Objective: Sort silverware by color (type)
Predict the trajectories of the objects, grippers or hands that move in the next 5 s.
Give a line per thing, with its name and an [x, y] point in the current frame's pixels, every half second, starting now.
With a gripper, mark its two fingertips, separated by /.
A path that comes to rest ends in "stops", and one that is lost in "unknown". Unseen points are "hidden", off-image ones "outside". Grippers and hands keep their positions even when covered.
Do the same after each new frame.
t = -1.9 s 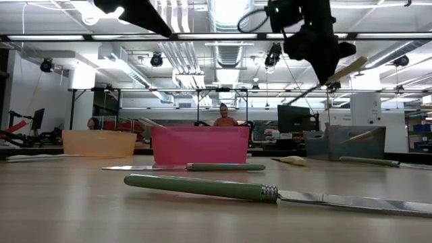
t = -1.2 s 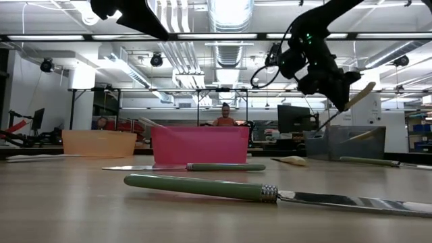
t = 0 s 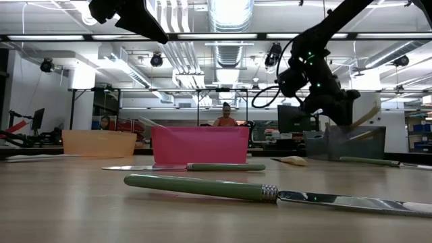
cream-handled knife: [350, 128] [346, 138] stops
robot's left gripper: [166, 39]/[166, 40] [166, 39]/[166, 40] [166, 39]/[166, 40] [152, 54]/[153, 55] [102, 88]/[103, 88] [104, 88]/[104, 88] [111, 83]/[111, 83] [114, 82]/[114, 81] [117, 80]/[117, 79] stops
robot's right gripper: [348, 131]/[349, 130] [343, 133]/[347, 131] [336, 119]/[341, 117] [306, 74]/[310, 77] [303, 48]/[303, 53] [300, 70]/[299, 74] [243, 98]/[241, 99] [208, 129]/[208, 128] [211, 146]/[212, 144] [204, 187]/[208, 181] [207, 207]/[207, 205]

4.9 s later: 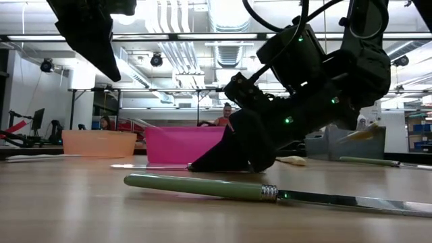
green-handled knife: [190, 167] [202, 161] [255, 36] hidden hidden hidden [212, 99] [193, 147] [181, 178] [181, 178] [161, 180]
robot's left gripper: [118, 80]/[118, 79] [134, 70]/[134, 69] [163, 22]/[162, 20] outside outside outside outside outside [149, 60]/[149, 60] [124, 128]/[124, 128] [122, 127]/[122, 127]
robot's right gripper: [207, 208]/[208, 206] [213, 155]/[213, 155] [259, 28]/[258, 30] outside outside outside outside outside/[236, 0] [228, 45]/[228, 52] [258, 134]/[256, 133] [209, 179]/[209, 178]

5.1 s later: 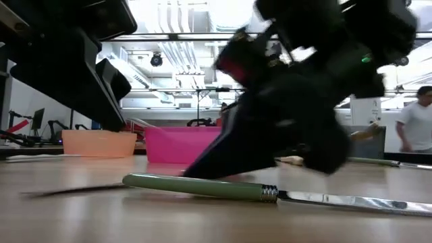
green-handled knife: [157, 180] [107, 175] [109, 174] [115, 173] [126, 172] [137, 171] [142, 171] [142, 171] [146, 170] [149, 170] [162, 156]
robot's left gripper: [122, 126]/[122, 126] [71, 126]/[71, 126] [41, 181]/[41, 181] [39, 182]/[39, 182] [67, 169]/[67, 169] [102, 130]/[102, 130] [105, 116]/[105, 116] [105, 122]/[105, 122] [85, 147]/[85, 147] [76, 170]/[76, 170] [86, 132]/[86, 132]
robot's right gripper: [187, 179]/[187, 178] [146, 145]/[147, 145] [157, 144]/[158, 144] [169, 163]/[170, 162] [207, 149]/[207, 148] [236, 116]/[236, 116] [234, 99]/[234, 99] [184, 124]/[187, 125] [154, 166]/[162, 160] [165, 213]/[169, 206] [168, 212]/[169, 210]

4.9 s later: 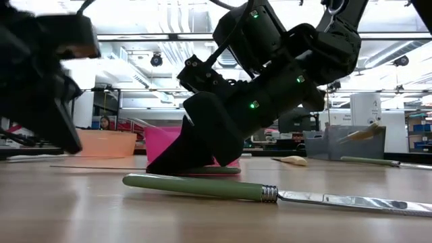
green-handled knife: [153, 169] [202, 101] [252, 33] hidden [267, 2] [266, 2] [265, 2] [264, 3] [221, 12] [160, 34] [107, 68]
robot's left gripper: [81, 149]/[81, 149] [119, 23]/[119, 23] outside outside outside outside outside outside outside [160, 29]/[163, 28] [108, 76]/[110, 76]
robot's right gripper: [169, 228]/[170, 226] [213, 128]/[213, 128] outside outside outside outside outside outside outside [238, 18]/[242, 27] [246, 29]/[249, 36]

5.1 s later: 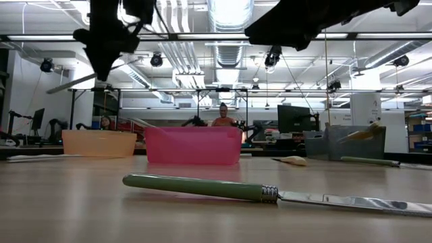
green-handled knife: [97, 75] [80, 91] [77, 107] [77, 118] [81, 119] [85, 120] [88, 123] [99, 136] stops
robot's left gripper: [99, 80]/[101, 81] [82, 97]/[84, 98] [79, 113]/[80, 115] [81, 123]/[82, 125] [84, 122]/[86, 124] [88, 124]/[90, 125] [88, 124]/[91, 126] [91, 122]/[94, 124] [136, 94]/[139, 95] [158, 45]/[161, 41] [136, 34]/[137, 26]
robot's right gripper: [247, 33]/[250, 40] [247, 39]/[250, 45] [249, 45]/[251, 50] [251, 50]/[253, 54] [251, 50]/[253, 54] [251, 49]/[253, 54] [251, 49]/[253, 54] [250, 48]/[253, 54] [253, 50]/[255, 60] [263, 1]/[259, 26] outside/[287, 16]

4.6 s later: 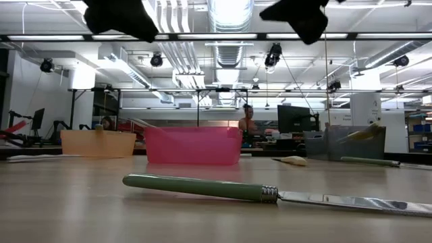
robot's left gripper: [153, 40]/[156, 35] [137, 36]/[138, 28] [142, 41]/[143, 34] [146, 36]/[146, 28] [146, 36]/[146, 28] [146, 36]/[146, 29] [150, 24]/[149, 17] outside outside outside outside
robot's right gripper: outside/[262, 16] outside/[301, 15] outside outside outside [358, 61]/[358, 78] [283, 113]/[291, 111] [280, 140]/[290, 136] [289, 157]/[299, 153] [289, 168]/[300, 165] [292, 169]/[295, 168]

